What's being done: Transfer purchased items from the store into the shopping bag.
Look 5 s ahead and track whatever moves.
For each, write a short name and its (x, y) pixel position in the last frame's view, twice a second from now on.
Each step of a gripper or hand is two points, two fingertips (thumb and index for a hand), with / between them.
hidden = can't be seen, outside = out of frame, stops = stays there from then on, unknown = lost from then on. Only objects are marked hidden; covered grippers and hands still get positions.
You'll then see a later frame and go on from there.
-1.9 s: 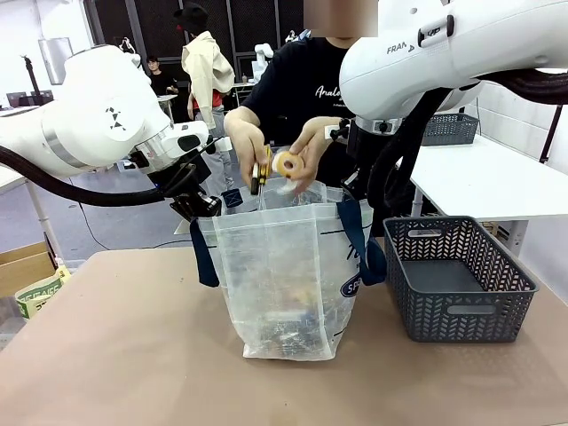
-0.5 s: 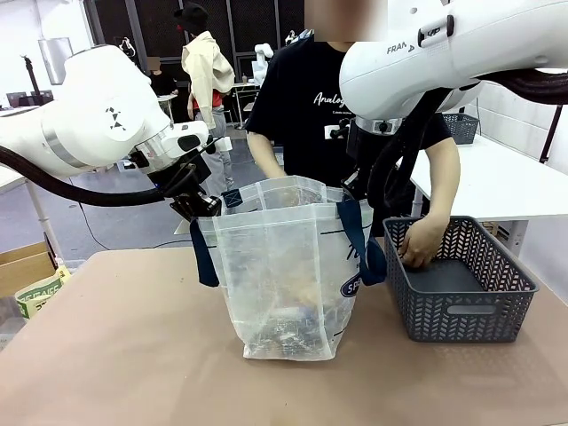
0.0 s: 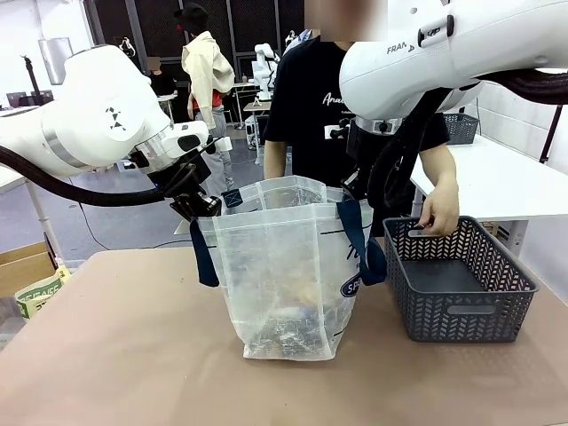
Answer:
dark gray plastic basket: (458, 280) (458, 280) (458, 280) (458, 280) (458, 280) (453, 248) (450, 215) (461, 172) (477, 152) (487, 152) (495, 157)
hand on the left: (279, 209)/(272, 222) (288, 211)/(282, 223) (288, 211)/(282, 224) (281, 211)/(275, 224) (279, 213)/(272, 225) (334, 201)/(333, 214) (383, 183)/(388, 196) (420, 163)/(431, 177) (453, 151)/(466, 161) (468, 149)/(481, 159) (478, 151)/(491, 161)
hand on the right: (421, 224)/(423, 233) (412, 224)/(417, 234) (408, 224)/(414, 234) (402, 224)/(406, 236) (416, 219)/(436, 233) (414, 200)/(429, 211) (411, 180)/(422, 189) (412, 152)/(424, 158) (428, 139)/(439, 144) (438, 137)/(449, 142) (446, 138)/(456, 143)
robot's left gripper: (219, 239)/(218, 239) (219, 239)/(218, 239) (219, 239)/(218, 239) (219, 239)/(218, 239) (219, 239)/(218, 239) (219, 239)/(218, 239) (219, 239)/(218, 239) (233, 234)/(233, 234) (248, 228)/(248, 228) stops
robot's right gripper: (365, 220)/(364, 220) (365, 220)/(364, 220) (365, 220)/(364, 220) (365, 220)/(364, 220) (365, 220)/(364, 220) (365, 220)/(364, 220) (365, 220)/(364, 220) (348, 210)/(347, 210) (324, 209)/(323, 209) (321, 208)/(321, 209) (314, 212)/(313, 211)

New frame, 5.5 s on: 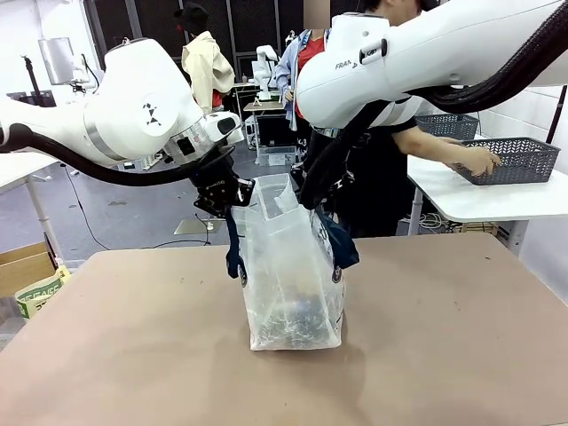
dark gray plastic basket: (445, 130) (445, 130) (445, 130) (445, 130) (445, 130) (445, 130) (443, 131) (441, 132) (460, 139) (472, 143) (474, 144)
hand on the left: (488, 152)/(501, 163) (403, 213)/(398, 225) (386, 236)/(380, 248) (388, 236)/(383, 248) (393, 235)/(388, 248) (385, 236)/(380, 248) (381, 235)/(375, 247) (379, 233)/(373, 244) (382, 232)/(377, 243) stops
hand on the right: (453, 139)/(463, 144) (413, 161)/(407, 171) outside outside outside outside outside (431, 124)/(430, 130) (445, 130)/(443, 137) (455, 133)/(452, 141) (458, 133)/(453, 141)
robot's left gripper: (247, 228)/(246, 228) (262, 216)/(261, 216) (271, 219)/(271, 219) (272, 220)/(272, 220) (286, 216)/(279, 217) (301, 204)/(280, 211) (304, 200)/(276, 213) (304, 218)/(275, 226) (301, 222)/(277, 224) (292, 225)/(283, 225) (287, 224)/(285, 224)
robot's right gripper: (313, 211)/(312, 211) (308, 211)/(308, 211) (306, 212)/(305, 212) (304, 213)/(303, 213) (303, 212)/(302, 212) (304, 211)/(303, 211) (304, 211)/(303, 211) (303, 212)/(303, 212) stops

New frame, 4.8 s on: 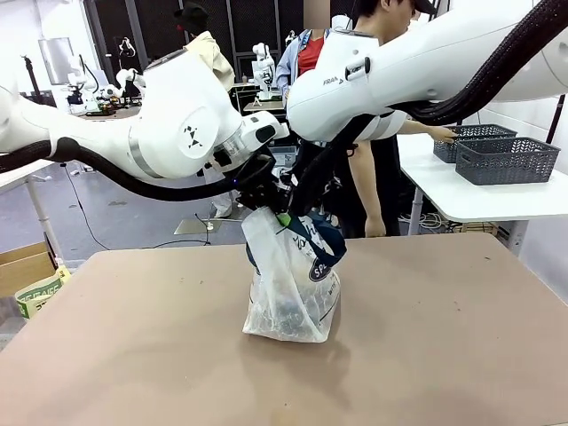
translucent shopping bag with navy handles: (291, 266) (291, 266) (290, 265) (291, 262) (292, 259) (292, 259) (292, 259) (292, 259) (292, 259) (282, 252) (229, 232)
hand on the left: (385, 232)/(380, 243) (385, 232)/(380, 243) (380, 233)/(374, 244) (383, 234)/(378, 246) (385, 234)/(379, 246) (390, 233)/(385, 246) (381, 233)/(376, 244) (341, 227)/(345, 236) (331, 217)/(333, 226) (329, 211)/(331, 225) (328, 212)/(330, 226)
hand on the right: (457, 134)/(453, 142) (459, 130)/(453, 138) outside outside outside outside outside outside (324, 193)/(326, 203) (325, 195)/(327, 205) (324, 198)/(327, 207)
robot's left gripper: (287, 224)/(286, 224) (285, 225)/(284, 225) (284, 225)/(283, 225) (285, 225)/(283, 225) (285, 226)/(284, 225) (285, 226)/(284, 226) (285, 226)/(284, 226) (285, 226)/(284, 226) (285, 226)/(284, 226) (276, 215)/(275, 215) (229, 186)/(227, 186)
robot's right gripper: (300, 214)/(300, 214) (298, 214)/(298, 214) (301, 212)/(293, 210) (323, 204)/(294, 198) (355, 200)/(319, 194) (402, 192)/(378, 199) (404, 138)/(382, 148) (398, 133)/(375, 143) stops

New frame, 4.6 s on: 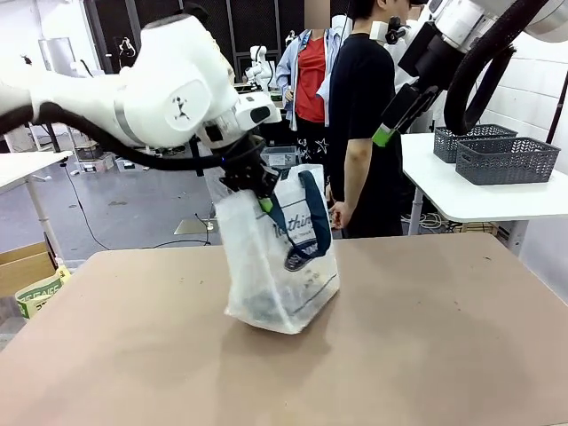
translucent shopping bag with navy handles: (280, 250) (217, 227) (139, 215) (74, 237) (96, 233) (88, 243) (79, 253) (73, 261) (74, 263) stops
hand on the left: (329, 210)/(331, 225) (328, 213)/(329, 226) (327, 213)/(328, 226) (327, 217)/(329, 228) (327, 219)/(330, 230) (331, 221)/(334, 231) (335, 223)/(337, 233) stops
hand on the right: (326, 195)/(328, 206) (324, 199)/(327, 208) (324, 200)/(327, 209) (324, 201)/(327, 210) (325, 203)/(328, 212) (327, 206)/(330, 215) (329, 210)/(333, 217) stops
robot's left gripper: (268, 210)/(267, 210) (215, 181)/(214, 180) (127, 168)/(126, 168) (62, 185)/(60, 185) (73, 190)/(72, 190) (72, 199)/(70, 199) (51, 207)/(49, 207) (54, 227)/(52, 227) (53, 226)/(51, 226) (55, 227)/(50, 227) (66, 220)/(39, 221)

